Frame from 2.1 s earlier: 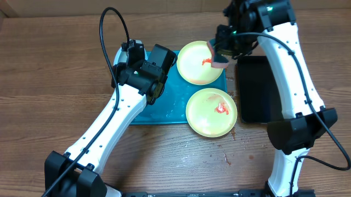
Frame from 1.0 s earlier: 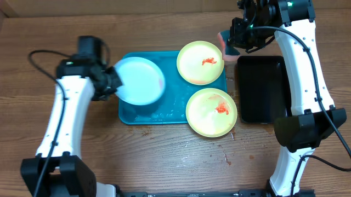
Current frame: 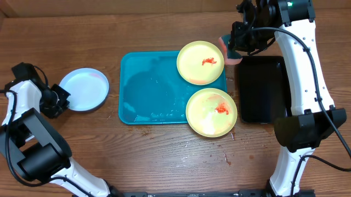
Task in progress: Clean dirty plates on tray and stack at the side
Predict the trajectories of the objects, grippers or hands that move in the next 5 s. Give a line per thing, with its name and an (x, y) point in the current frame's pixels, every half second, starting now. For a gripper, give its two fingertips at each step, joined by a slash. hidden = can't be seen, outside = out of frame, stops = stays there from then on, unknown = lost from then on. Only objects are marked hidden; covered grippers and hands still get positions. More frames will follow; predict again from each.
yellow plate: (200, 62) (200, 62) (200, 62) (200, 62) (200, 62) (200, 62) (183, 70) (166, 79) (160, 80) (157, 74) (161, 89)
pink and green sponge: (230, 50) (230, 51) (231, 51) (231, 52) (231, 53) (231, 54) (212, 54) (193, 55) (179, 65) (178, 70) (175, 73)
robot's left gripper: (68, 107)/(69, 106) (70, 101)/(80, 92) (135, 57)/(152, 55) (170, 52)/(185, 51) (173, 57)/(183, 57) (178, 60)/(178, 60) (150, 75)/(151, 75) (139, 86)/(139, 86) (138, 85)/(138, 85) (135, 76)/(135, 76) (139, 93)/(139, 93)
robot's right gripper: (230, 49)/(230, 49) (230, 50)/(230, 50) (231, 50)/(231, 51) (231, 52)/(231, 52) (231, 52)/(231, 52) (231, 52)/(231, 52) (228, 49)/(228, 49) (195, 51)/(195, 51) (179, 63)/(179, 63) (178, 69)/(178, 69) (174, 71)/(174, 71)

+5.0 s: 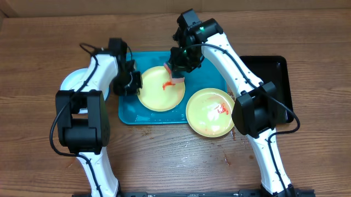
pink and green sponge: (175, 73) (176, 79) (175, 84) (174, 85) (172, 85) (171, 83) (170, 82) (168, 83) (160, 86) (151, 94) (158, 95)
robot's right gripper: (174, 71)/(174, 71) (174, 77)/(174, 77) (175, 84)/(175, 84) (154, 94)/(154, 94) (163, 97)/(163, 97) (171, 79)/(171, 79) (149, 99)/(149, 99) (167, 93)/(167, 93) (159, 79)/(159, 79) (145, 100)/(145, 100) (165, 87)/(165, 87)

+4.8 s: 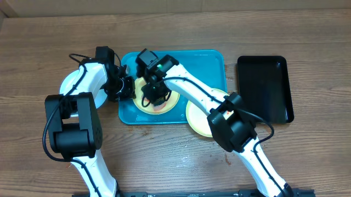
yellow plate: (156, 92) (156, 92) (156, 91) (158, 91) (158, 89) (156, 92) (157, 92) (157, 90) (156, 93) (141, 79) (131, 81)
pink and green sponge: (156, 99) (161, 88) (163, 87) (164, 91) (167, 85) (155, 89) (154, 100) (166, 92) (173, 75) (183, 54) (197, 54)
robot's left gripper: (134, 97)/(134, 97) (134, 97)/(134, 97) (133, 98)/(133, 98) (134, 98)/(134, 98) (136, 97)/(136, 97) (134, 97)/(134, 97) (134, 97)/(134, 97) (135, 97)/(135, 97) (134, 97)/(134, 97) (114, 83)/(114, 83) (104, 81)/(105, 81)
robot's right gripper: (156, 97)/(157, 97) (166, 80)/(166, 80) (152, 91)/(152, 91) (157, 102)/(157, 102) (167, 84)/(167, 84) (152, 90)/(152, 90) (149, 105)/(149, 105) (167, 91)/(167, 91) (173, 71)/(173, 71) (186, 51)/(186, 51) (200, 48)/(200, 48)

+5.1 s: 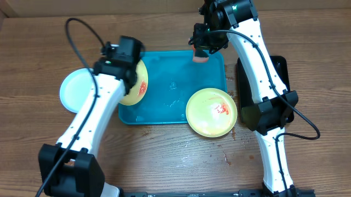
yellow plate: (129, 82) (126, 68) (126, 64) (120, 77) (92, 87) (77, 92) (83, 91) stops
yellow plate: (212, 112) (212, 112) (212, 112) (212, 112) (212, 112) (212, 112) (212, 112) (212, 112) (212, 112) (213, 110) (215, 106)
robot's left gripper: (106, 79)/(106, 79) (111, 68)/(111, 68) (113, 65)/(113, 65) (112, 81)/(112, 81) (66, 100)/(66, 100) (61, 110)/(61, 110) (66, 107)/(74, 99) (130, 87)/(145, 83) (172, 87)/(187, 88) (184, 90)/(197, 91) (191, 95)/(200, 96)

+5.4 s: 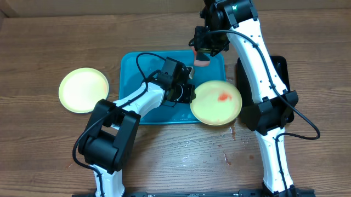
yellow plate: (216, 102) (196, 98) (177, 93) (173, 91) (170, 92) (168, 95) (170, 94) stops
pink and green sponge: (201, 57) (196, 62) (191, 66) (185, 82) (182, 87) (164, 95) (171, 92) (186, 86) (160, 97) (167, 99) (187, 88)
robot's left gripper: (194, 96)/(194, 96) (171, 93)/(171, 93) (150, 92)/(150, 92) (151, 89)/(151, 89) (147, 93)/(147, 93) stops
robot's right gripper: (201, 52)/(201, 52) (201, 53)/(201, 53) (192, 61)/(192, 61) (185, 81)/(185, 81) (182, 87)/(182, 87) (160, 93)/(160, 93) (176, 99)/(177, 99) (184, 83)/(184, 83) (158, 95)/(158, 95) (170, 97)/(170, 97) (188, 85)/(188, 85)

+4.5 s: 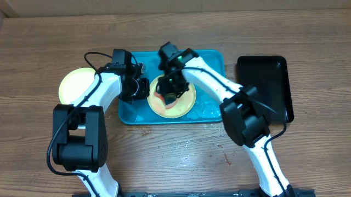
yellow plate: (172, 96) (173, 94) (171, 92) (170, 90) (170, 88) (170, 89) stops
pink and green sponge: (167, 99) (187, 88) (168, 97) (172, 90) (177, 82) (180, 83) (182, 89) (182, 82) (183, 80) (184, 83) (183, 85)
robot's right gripper: (170, 97)/(170, 97) (188, 85)/(188, 85) (167, 96)/(167, 96) (182, 99)/(182, 99) (184, 83)/(184, 83) (163, 85)/(163, 85) (177, 94)/(177, 94) (182, 74)/(182, 74) (180, 79)/(180, 79) (183, 82)/(183, 82) (181, 85)/(181, 85)

